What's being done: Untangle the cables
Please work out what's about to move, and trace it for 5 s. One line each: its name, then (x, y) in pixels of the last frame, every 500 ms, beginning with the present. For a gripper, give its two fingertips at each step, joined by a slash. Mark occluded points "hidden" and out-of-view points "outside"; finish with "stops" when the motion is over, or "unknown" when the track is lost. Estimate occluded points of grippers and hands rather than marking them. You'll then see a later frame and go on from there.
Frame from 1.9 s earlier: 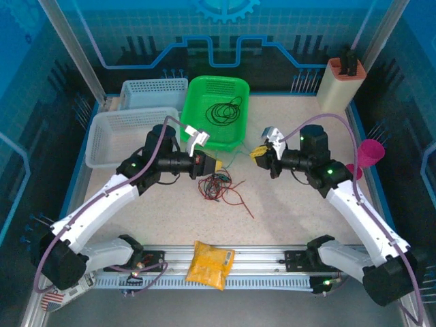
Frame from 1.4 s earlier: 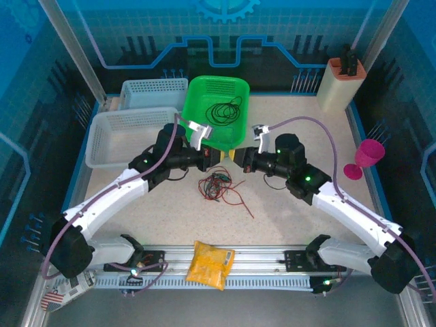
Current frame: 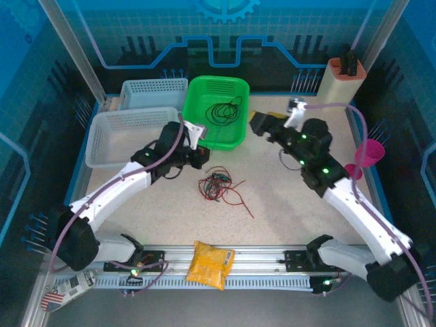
green cable: (213, 144) (194, 98) (178, 80) (171, 99) (172, 104) stops
robot's left gripper: (209, 153)/(209, 153) (185, 114)/(185, 114) (164, 109)/(164, 109) (148, 105)/(165, 106) (143, 102)/(161, 100) (158, 129)/(173, 129) (180, 177)/(191, 174) (193, 196)/(202, 191) (200, 199)/(210, 195) (202, 195)/(210, 192) (212, 188)/(216, 187)
robot's right gripper: (252, 112)/(267, 114) (276, 138)/(294, 139) (282, 141)/(299, 143) (281, 143)/(297, 145) (280, 145)/(296, 146) (258, 161)/(270, 158) (240, 183)/(248, 179) (225, 185)/(233, 179) (219, 182)/(221, 181) (217, 175)/(218, 175) (217, 175)/(217, 175)

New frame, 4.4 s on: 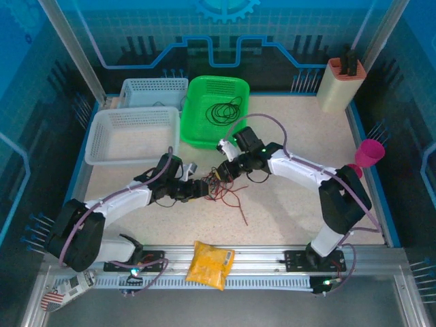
short red cable: (217, 181) (218, 180) (219, 179) (220, 175) (220, 166) (221, 162) (223, 160) (224, 157) (224, 155) (222, 155) (217, 161)
long red cable: (225, 196) (225, 196) (224, 197) (222, 199) (217, 203) stops
black cable: (215, 183) (217, 182) (220, 180) (222, 178) (219, 181) (216, 185) (217, 184) stops
robot's left gripper: (201, 196)/(210, 193) (210, 188)/(216, 187) (215, 184)/(215, 184) (212, 178)/(212, 178) (212, 163)/(213, 163) (216, 161)/(216, 161) (218, 156)/(218, 156) (220, 153)/(220, 153) (220, 151)/(220, 151) (219, 151)/(219, 151) (209, 155)/(210, 155)
robot's right gripper: (218, 175)/(218, 175) (216, 175)/(217, 175) (223, 169)/(223, 169) (234, 164)/(234, 164) (238, 171)/(239, 171) (245, 167)/(253, 168) (240, 189)/(246, 190) (231, 186)/(236, 188) (227, 183)/(230, 185) (229, 183)/(229, 184) (233, 185)/(233, 185)

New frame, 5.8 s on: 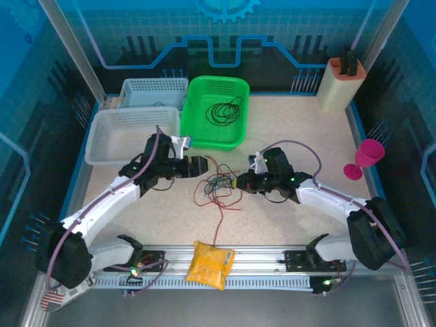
short red cable: (217, 170) (217, 170) (218, 170) (218, 171) (217, 172) (215, 174) (211, 173) (207, 173) (206, 174) (207, 167) (208, 153)
long red cable: (217, 202) (217, 202) (218, 201) (218, 201) (219, 200) (220, 198) (222, 196) (223, 195) stops
black cable: (219, 181) (219, 181) (220, 180) (220, 180) (221, 179) (222, 176) (223, 174) (224, 175) (226, 175) (227, 175) (229, 177)
green cable: (221, 182) (221, 182) (221, 181) (221, 181) (222, 179) (224, 177) (226, 175) (228, 175) (230, 175) stops
robot's left gripper: (200, 167)/(209, 166) (209, 172)/(215, 169) (215, 166)/(219, 163) (219, 165)/(219, 165) (217, 164)/(218, 164) (205, 174)/(205, 174) (195, 172)/(195, 171) (188, 170)/(189, 170) (192, 166)/(192, 166) (195, 158)/(195, 158) (198, 136)/(199, 136)
robot's right gripper: (234, 185)/(234, 185) (234, 184)/(234, 184) (234, 184)/(234, 184) (234, 184)/(234, 184) (235, 182)/(235, 182) (237, 178)/(237, 178) (238, 177)/(238, 177) (242, 175)/(242, 175) (242, 175)/(242, 175) (242, 175)/(242, 175) (246, 180)/(246, 180)

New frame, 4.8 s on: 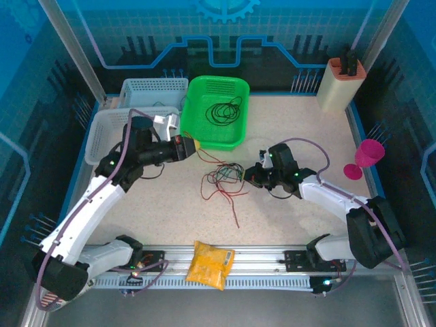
short red cable: (207, 156) (210, 149) (200, 152) (161, 133) (144, 127) (138, 134) (140, 149) stops
long red cable: (224, 193) (224, 192) (226, 191) (230, 189) (230, 189) (230, 189) (230, 189) (230, 189) (234, 189) stops
black cable: (228, 174) (231, 181) (236, 178) (240, 179) (241, 179) (241, 179) (242, 180) (243, 180) (243, 168) stops
green cable: (230, 175) (234, 179) (238, 178) (242, 178) (243, 178) (243, 178) (243, 179) (244, 180) (245, 171) stops
robot's left gripper: (198, 145)/(198, 145) (198, 134)/(198, 134) (189, 135)/(189, 135) (156, 120)/(156, 120) (134, 112)/(135, 112) (130, 114)/(131, 113) (118, 124)/(141, 117) (149, 122)/(171, 122) (184, 134)/(199, 140) (201, 154)/(211, 164) (210, 169)/(217, 176)
robot's right gripper: (243, 178)/(244, 178) (246, 180)/(246, 180) (251, 178)/(252, 178) (256, 178)/(256, 178) (256, 178)/(256, 178) (256, 178)/(256, 178) (257, 179)/(257, 179) (257, 179)/(257, 179) (258, 167)/(258, 167) stops

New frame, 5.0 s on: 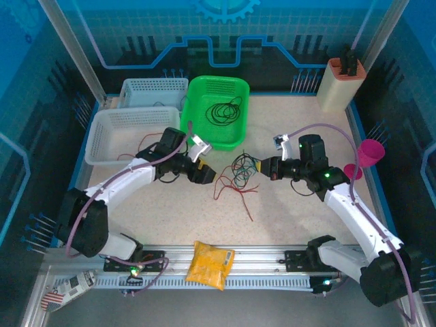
black cable: (244, 166) (240, 170) (237, 173) (237, 175) (242, 169) (244, 168) (243, 172) (242, 176) (242, 176) (240, 176) (238, 176)
robot's left gripper: (210, 169)/(217, 176) (222, 159)/(227, 170) (230, 160)/(232, 169) (232, 166)/(232, 166) stops
robot's right gripper: (257, 165)/(258, 165) (254, 168)/(254, 168) (251, 168)/(251, 168) (249, 166)/(249, 166) (260, 157)/(260, 157) (267, 156)/(268, 156) (267, 159)/(278, 157) (269, 166)/(276, 169) (266, 178)/(276, 178) (257, 178)/(265, 172) (245, 186)/(251, 186)

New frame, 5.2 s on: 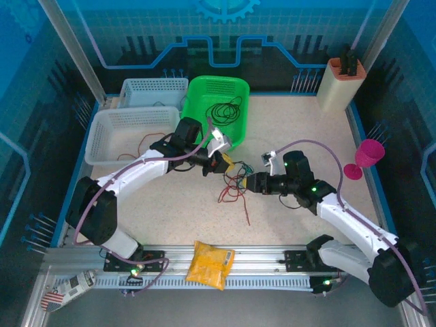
black cable: (237, 176) (237, 176) (238, 178) (241, 182) (240, 182) (239, 181) (240, 182) (240, 182) (236, 184) (240, 187) (238, 187)
robot's left gripper: (233, 166)/(233, 167) (233, 166)/(233, 167) (232, 162)/(234, 168) (231, 156)/(234, 170) (236, 169)/(237, 178) (239, 172)/(239, 177) (240, 175)/(240, 176) stops
robot's right gripper: (243, 183)/(249, 183) (244, 182)/(248, 183) (246, 184)/(247, 184) (250, 186)/(250, 186) (249, 184)/(249, 184) (248, 184)/(248, 184) (251, 181)/(251, 180) (249, 182)/(249, 182) (241, 184)/(241, 184) (256, 177)/(263, 169) (254, 176)/(257, 167)

